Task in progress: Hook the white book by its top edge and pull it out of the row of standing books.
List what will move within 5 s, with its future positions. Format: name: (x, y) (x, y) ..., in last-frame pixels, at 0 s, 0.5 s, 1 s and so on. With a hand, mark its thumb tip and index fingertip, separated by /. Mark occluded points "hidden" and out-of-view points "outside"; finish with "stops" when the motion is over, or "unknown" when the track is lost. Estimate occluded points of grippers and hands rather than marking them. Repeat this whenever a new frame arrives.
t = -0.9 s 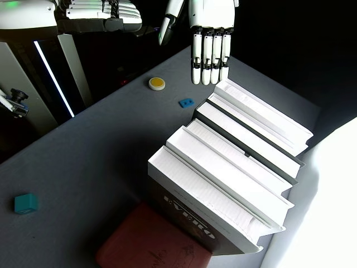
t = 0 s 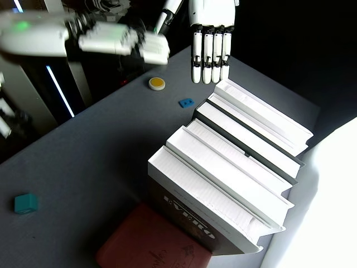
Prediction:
white hardcover book: (216, 197) (216, 197) (216, 197) (216, 197) (216, 197) (213, 195) (209, 191) (202, 184) (189, 173) (180, 167) (167, 167)
left robot hand: (103, 47)/(167, 45) (116, 71)/(187, 60) (119, 98)/(192, 96) (128, 119)/(200, 124) (131, 124)/(201, 131) (120, 120)/(190, 127) (106, 115)/(175, 124) (92, 106)/(160, 117) (77, 95)/(144, 106) (67, 92)/(132, 102) (59, 112)/(110, 126)

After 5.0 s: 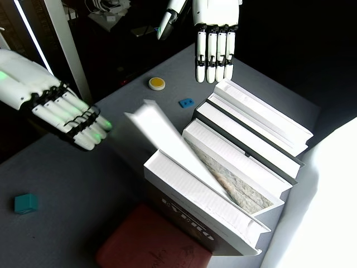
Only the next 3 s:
white hardcover book: (167, 167) (160, 174) stops
left robot hand: (59, 112)/(110, 126) (57, 111)/(106, 123) (63, 88)/(116, 101) (70, 65)/(127, 79) (84, 61)/(143, 73) (102, 71)/(164, 72) (106, 75)/(168, 76)

